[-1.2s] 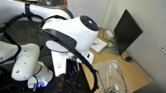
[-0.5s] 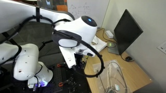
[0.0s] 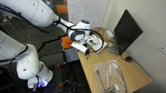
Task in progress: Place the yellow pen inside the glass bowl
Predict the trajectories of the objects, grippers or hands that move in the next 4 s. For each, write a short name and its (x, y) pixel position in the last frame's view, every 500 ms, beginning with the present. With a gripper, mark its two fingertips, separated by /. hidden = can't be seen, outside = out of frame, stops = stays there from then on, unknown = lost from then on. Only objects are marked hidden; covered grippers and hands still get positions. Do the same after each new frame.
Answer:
yellow pen: (87, 57) (87, 57) (87, 57) (87, 57) (87, 57) (87, 57) (89, 56) (91, 50) (86, 46)
gripper: (86, 55)/(79, 52) (88, 57)/(81, 54) (89, 57)/(83, 55) (89, 57)/(83, 55) (90, 58)/(85, 56) (89, 57)/(87, 57) (89, 57)/(88, 56) (92, 50)/(91, 50) (86, 44)/(85, 44)

